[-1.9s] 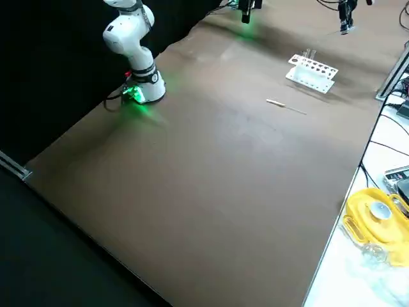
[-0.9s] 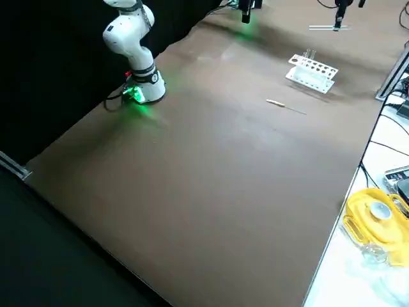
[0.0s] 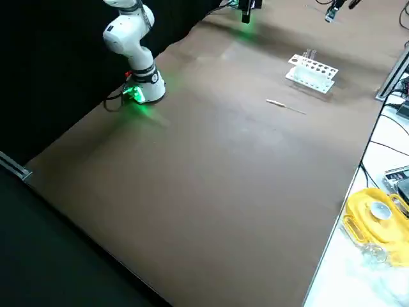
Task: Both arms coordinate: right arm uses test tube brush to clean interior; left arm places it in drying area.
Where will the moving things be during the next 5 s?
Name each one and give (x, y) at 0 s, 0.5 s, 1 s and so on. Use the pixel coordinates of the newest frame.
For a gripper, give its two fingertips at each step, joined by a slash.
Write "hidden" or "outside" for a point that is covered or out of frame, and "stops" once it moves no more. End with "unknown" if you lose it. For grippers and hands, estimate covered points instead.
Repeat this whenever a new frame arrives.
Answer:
clear glass test tube: (323, 14) (326, 4) (332, 1) (338, 2) (343, 4) (349, 6) (349, 13) (348, 22) (346, 31) (346, 37) (345, 41)
right gripper: (328, 21)/(330, 17) (328, 13)/(332, 8) (333, 10)/(338, 7) (337, 10)/(343, 9) (340, 10)/(347, 10) (344, 11)/(351, 11) (344, 17)/(352, 18) (343, 25)/(351, 26) (342, 33)/(350, 34) (342, 38)/(349, 40) (341, 42)/(348, 43)

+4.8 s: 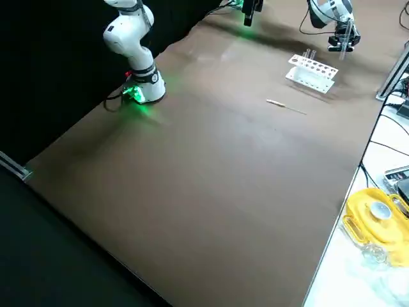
clear glass test tube: (346, 40) (343, 44) (339, 47) (340, 49) (340, 50) (340, 51) stops
right gripper: (342, 40)/(350, 42) (339, 44)/(346, 45) (336, 47)/(343, 48) (336, 48)/(343, 49) (336, 48)/(344, 50) (336, 49)/(344, 51) stops

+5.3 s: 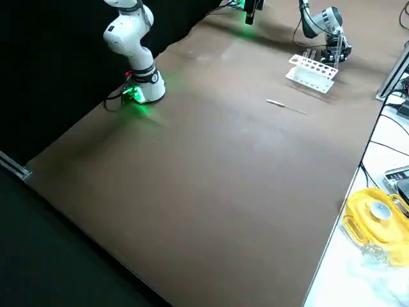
clear glass test tube: (339, 53) (339, 53) (340, 52) (340, 52) (340, 52) (339, 53) (339, 53) (338, 53) (337, 56) (335, 61) (333, 67)
right gripper: (335, 52)/(343, 53) (335, 52)/(343, 53) (336, 51)/(344, 52) (336, 51)/(344, 52) (336, 51)/(344, 52) (335, 51)/(343, 53) (335, 52)/(343, 53) (334, 52)/(342, 53) (333, 53)/(343, 55) (329, 56)/(345, 57) (325, 58)/(346, 60)

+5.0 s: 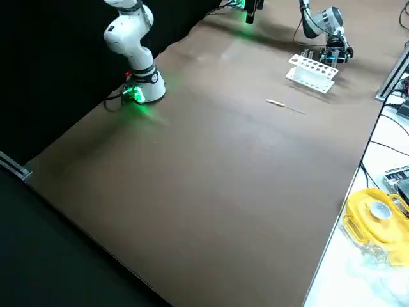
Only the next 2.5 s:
right gripper: (325, 58)/(346, 60) (329, 49)/(351, 51) (334, 40)/(356, 41) (337, 34)/(360, 35) outside outside

